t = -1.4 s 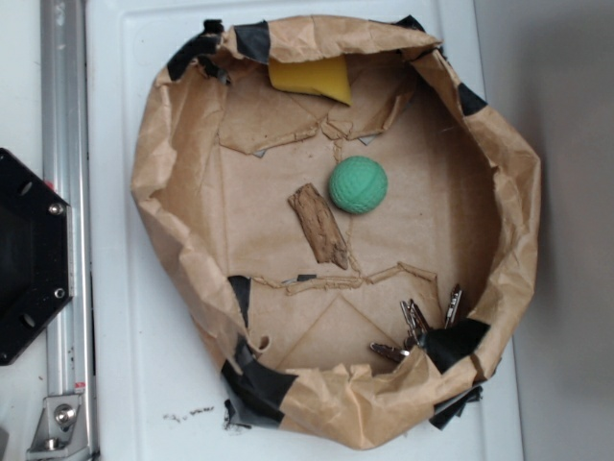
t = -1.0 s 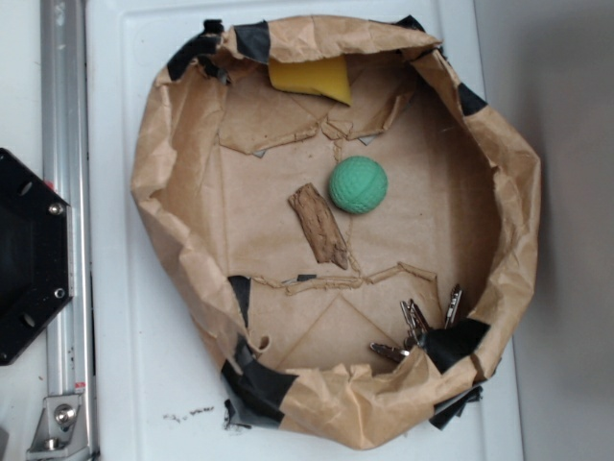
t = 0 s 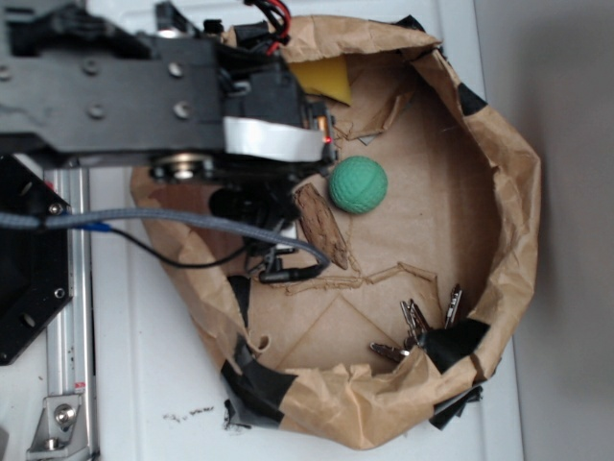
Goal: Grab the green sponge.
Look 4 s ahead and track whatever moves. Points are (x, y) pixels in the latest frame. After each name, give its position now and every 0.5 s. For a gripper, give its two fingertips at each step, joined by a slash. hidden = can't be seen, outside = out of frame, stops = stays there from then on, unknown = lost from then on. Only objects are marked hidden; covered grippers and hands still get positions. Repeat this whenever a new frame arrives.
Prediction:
brown paper bag with black tape: (337, 227) (337, 227) (337, 227) (338, 222) (339, 219) (339, 214) (342, 209) (341, 213) (340, 217)
black robot gripper: (269, 173)/(278, 115) (290, 167)/(296, 108) (290, 167)/(296, 108) (292, 150)/(301, 86) (292, 133)/(309, 65) (298, 123)/(307, 54) (313, 111)/(319, 46) (310, 107)/(317, 49) (308, 103)/(315, 51)

